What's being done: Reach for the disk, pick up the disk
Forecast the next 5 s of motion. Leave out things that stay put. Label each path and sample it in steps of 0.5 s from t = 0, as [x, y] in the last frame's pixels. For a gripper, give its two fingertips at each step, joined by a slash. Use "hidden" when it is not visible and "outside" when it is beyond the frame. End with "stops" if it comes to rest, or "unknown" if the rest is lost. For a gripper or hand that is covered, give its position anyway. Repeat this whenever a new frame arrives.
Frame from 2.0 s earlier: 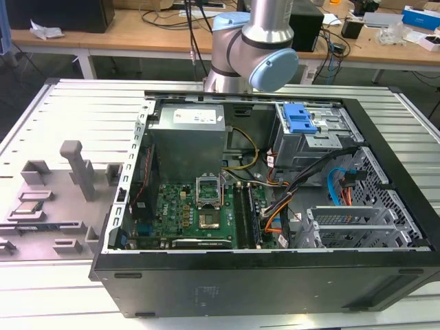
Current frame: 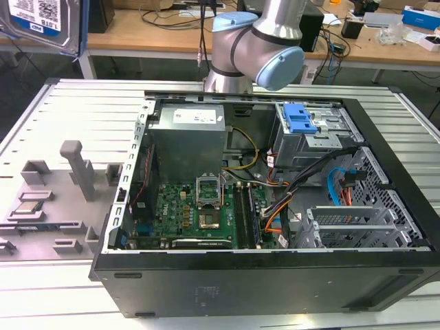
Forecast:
hard disk in blue caddy: [43, 12] [56, 12] [70, 12] [85, 13] [100, 13] [114, 14] [128, 16] [140, 18] [152, 20] [165, 23] [177, 25]

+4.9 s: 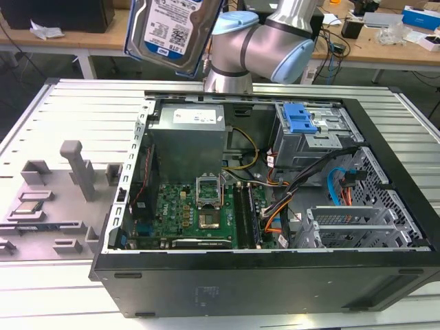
hard disk in blue caddy: [175, 25] [185, 28] [195, 34] [205, 40] [214, 45] [222, 48] [225, 52] [225, 55] [226, 58] [227, 63] [227, 69]
black two-finger gripper: outside outside [195, 9]/[197, 3] [202, 14]/[204, 7] [212, 20]/[213, 12] [223, 25]/[223, 16] [225, 29]/[225, 19] [226, 33]/[226, 23] [227, 37]/[227, 26] [228, 43]/[228, 31] [229, 49]/[229, 37]

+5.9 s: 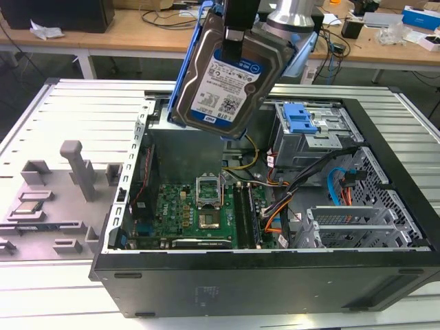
hard disk in blue caddy: [229, 79] [230, 86] [231, 92] [232, 99] [233, 106] [235, 115] [237, 127] [239, 139] [241, 152] [243, 164] [246, 176]
black two-finger gripper: [231, 61]/[230, 48] [232, 68]/[231, 55] [233, 76]/[232, 61] [234, 83]/[233, 68] [236, 91]/[234, 75] [238, 102]/[236, 84] [240, 114]/[238, 95] [242, 128]/[240, 108] [245, 142]/[242, 120] [247, 156]/[244, 133] [250, 170]/[246, 145]

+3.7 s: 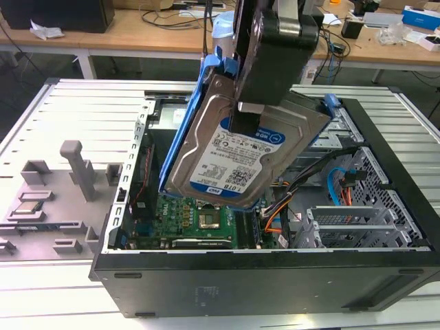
hard disk in blue caddy: [240, 144] [242, 156] [244, 168] [247, 181] [249, 193] [258, 200] [270, 204] [282, 207] [294, 211] [309, 210] [328, 201]
black two-finger gripper: [243, 133]/[241, 113] [246, 148]/[243, 125] [248, 162]/[245, 138] [251, 176]/[247, 150] [254, 192]/[250, 164] [265, 201]/[260, 171] [281, 205]/[275, 175] [298, 209]/[290, 179] [314, 214]/[305, 183] [333, 212]/[322, 181] [356, 201]/[344, 172]

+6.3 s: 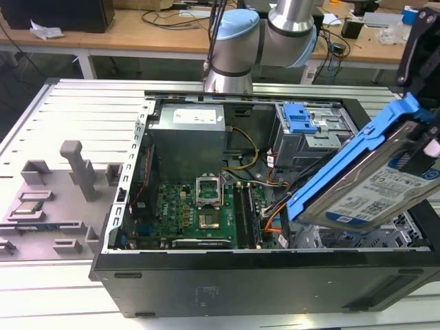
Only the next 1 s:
hard disk in blue caddy: [377, 177] [391, 172] [405, 167]

